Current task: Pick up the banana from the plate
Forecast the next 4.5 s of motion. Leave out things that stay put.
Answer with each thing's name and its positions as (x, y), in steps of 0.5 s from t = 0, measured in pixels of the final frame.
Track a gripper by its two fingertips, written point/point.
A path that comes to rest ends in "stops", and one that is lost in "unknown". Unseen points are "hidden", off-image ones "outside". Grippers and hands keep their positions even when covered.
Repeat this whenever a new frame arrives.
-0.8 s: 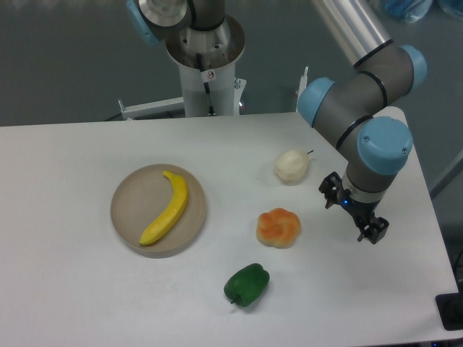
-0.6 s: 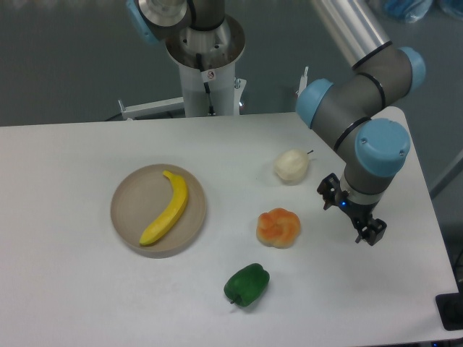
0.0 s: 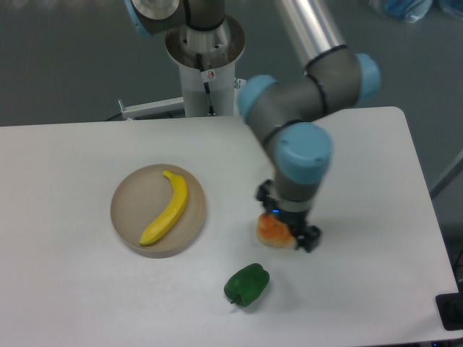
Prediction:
yellow banana: (169, 209) (169, 209) (169, 209) (169, 209) (169, 209) (170, 212) (174, 212) (203, 216) (269, 209) (300, 210)
gripper: (300, 247)/(270, 216) (214, 235)/(187, 205) (196, 229)/(166, 204) (193, 225)/(162, 205) (186, 226)/(153, 209) (179, 227)/(160, 217) (171, 222)/(170, 221) (198, 230)/(197, 229) (263, 218)/(262, 217) (307, 224)/(306, 223)

